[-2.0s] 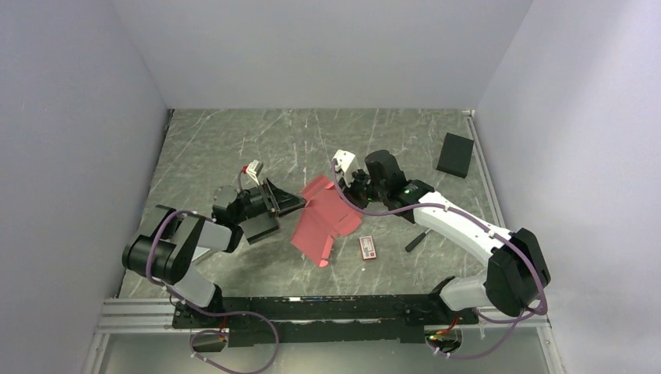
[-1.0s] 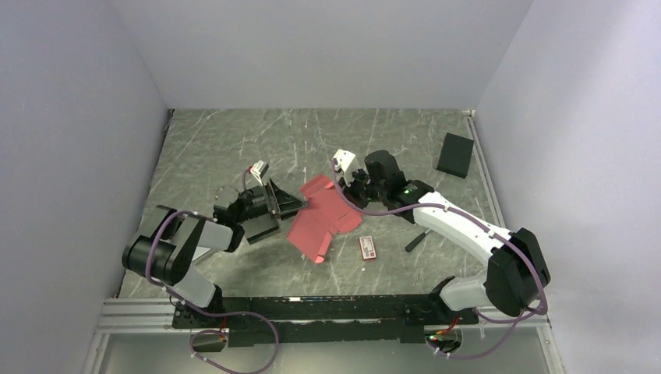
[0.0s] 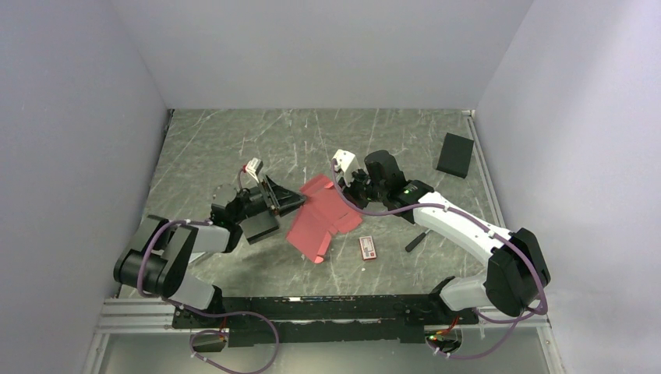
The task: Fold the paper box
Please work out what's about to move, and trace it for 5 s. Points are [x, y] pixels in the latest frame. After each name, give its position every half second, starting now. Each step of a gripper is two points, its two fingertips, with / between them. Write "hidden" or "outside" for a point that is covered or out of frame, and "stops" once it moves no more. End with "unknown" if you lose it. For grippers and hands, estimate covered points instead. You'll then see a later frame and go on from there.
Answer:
robot's left gripper: [305, 201]/[306, 197] [307, 204]/[309, 200] [310, 205]/[311, 203] [312, 206]/[314, 204] [315, 206]/[315, 206] [315, 209]/[315, 209] [303, 200]/[308, 198] [297, 189]/[304, 190] [287, 194]/[297, 199] [300, 194]/[303, 196] [307, 196]/[307, 196]
robot's right gripper: [342, 195]/[342, 194] [342, 195]/[343, 195] [343, 195]/[343, 195] [344, 195]/[344, 195] [345, 195]/[345, 195] [345, 196]/[345, 195] [342, 195]/[342, 194] [339, 198]/[339, 197] [337, 200]/[337, 200] [336, 201]/[336, 201] [335, 211]/[339, 199]

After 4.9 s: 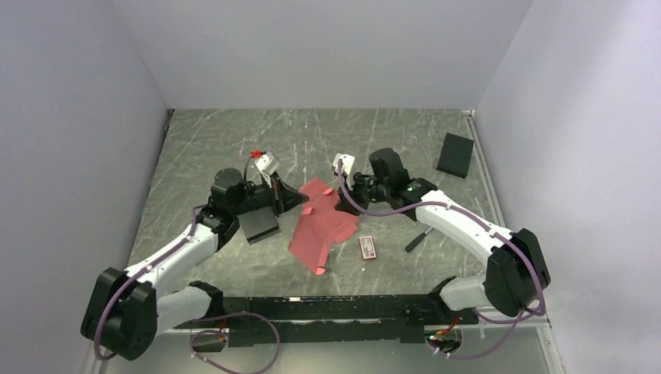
robot's left gripper: [307, 196]/[307, 196] [313, 196]/[313, 196] [315, 196]/[315, 196] [313, 195]/[313, 195] [311, 196]/[311, 196] [313, 197]/[313, 197] [309, 192]/[309, 193] [290, 179]/[304, 189] [270, 174]/[285, 177] [292, 183]/[300, 188] [304, 192]/[311, 198]
robot's right gripper: [335, 207]/[338, 199] [340, 198]/[346, 184] [335, 194]/[340, 186] [336, 190]/[336, 190] [341, 204]/[348, 183] [345, 212]/[347, 196] [345, 202]/[345, 201] stops

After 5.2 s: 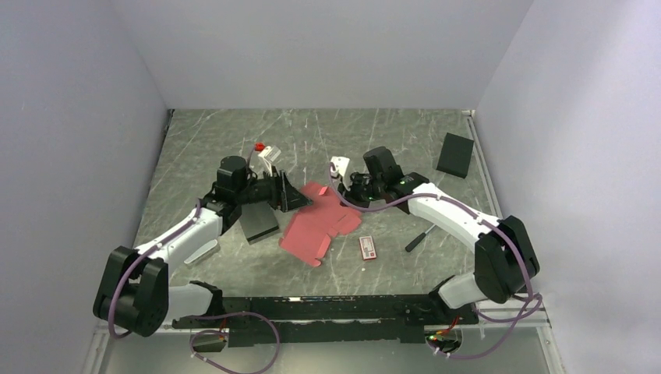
red paper box: [320, 223] [324, 229] [325, 234] [325, 224] [326, 210] [326, 198] [327, 192] [327, 189] [320, 189] [314, 188] [313, 189]
robot's left gripper: [303, 196]/[312, 201] [279, 193]/[293, 191] [276, 204]/[286, 199] [275, 211]/[284, 205] [279, 214]/[292, 209] [295, 211]/[309, 207] [292, 198]/[305, 197] [302, 188]/[309, 188] [304, 178]/[304, 178] [296, 182]/[296, 182] [297, 183]/[297, 183]
robot's right gripper: [342, 203]/[342, 202] [341, 207]/[341, 206] [336, 212]/[336, 211] [340, 206]/[340, 205] [347, 191]/[347, 191] [350, 184]/[350, 183] [354, 180]/[354, 180] [352, 182]/[352, 182] [345, 187]/[353, 180] [361, 178]/[369, 165] [347, 184]/[348, 183]

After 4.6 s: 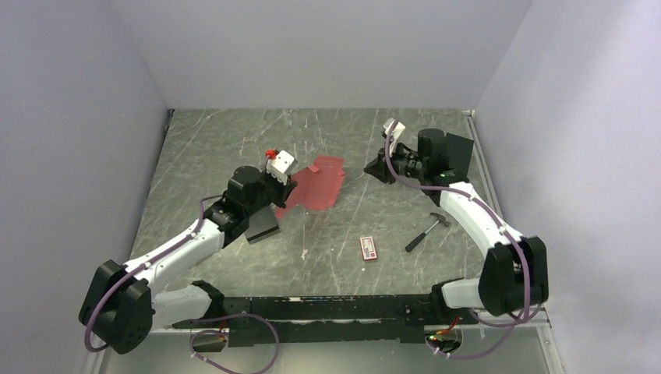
red paper box: [312, 188] [314, 190] [319, 190] [326, 192] [328, 199] [325, 199] [319, 197] [317, 197] [316, 199] [318, 202] [321, 205]
robot's left gripper: [296, 182]/[296, 182] [298, 183]/[298, 183] [305, 182]/[305, 182] [316, 183]/[316, 183] [317, 187]/[317, 187] [315, 191]/[315, 191] [310, 188]/[310, 188] [307, 190]/[307, 190] [306, 193]/[306, 193] [308, 194]/[308, 194] [311, 196]/[311, 196]
robot's right gripper: [364, 169]/[366, 166] [341, 185]/[342, 184] [341, 185]/[342, 184] [354, 182]/[359, 178] [362, 197]/[367, 179] [344, 209]/[346, 188] [338, 202]/[340, 188] [334, 200]/[337, 191] [336, 198]/[338, 190] [339, 195]/[343, 179] [347, 197]/[348, 176]

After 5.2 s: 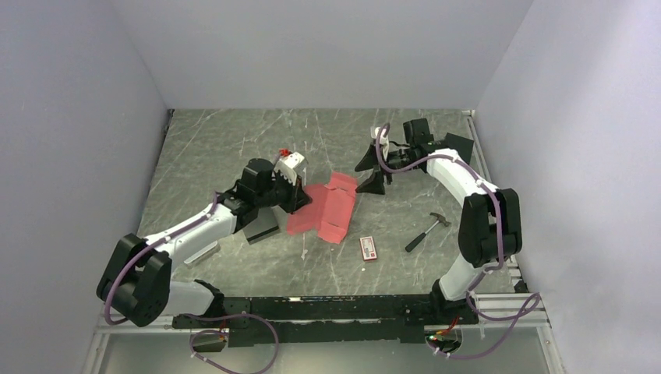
robot's right gripper: [355, 190]/[355, 170] [357, 176]/[357, 172] [354, 168]/[355, 167] [341, 184]/[343, 181] [345, 176]/[349, 172] [342, 179]/[343, 178] [335, 189]/[338, 185] [335, 192]/[341, 183] [333, 197]/[339, 186] stops

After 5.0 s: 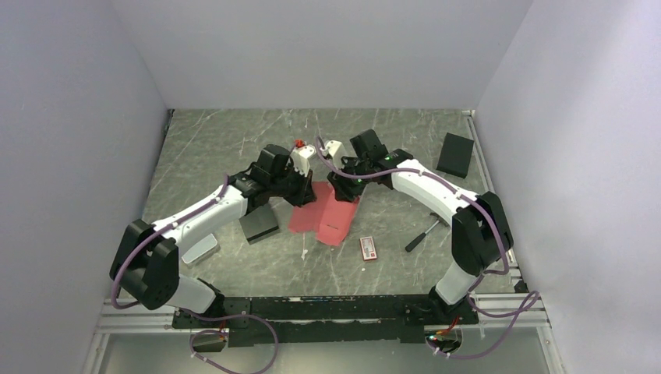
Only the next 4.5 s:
robot's left gripper: [315, 198]/[315, 198] [316, 199]/[316, 199] [314, 197]/[314, 197] [314, 193]/[314, 193] [315, 193]/[315, 193] [317, 193]/[317, 193] [321, 193]/[321, 193] [324, 193]/[324, 193] [326, 194]/[326, 194] [330, 194]/[330, 194]
robot's right gripper: [336, 199]/[342, 189] [336, 199]/[343, 187] [335, 200]/[341, 188] [337, 194]/[343, 184] [336, 194]/[343, 188] [339, 195]/[346, 194] [347, 192]/[353, 194] [355, 192]/[359, 197] [357, 187]/[360, 192] [365, 182]/[367, 187]

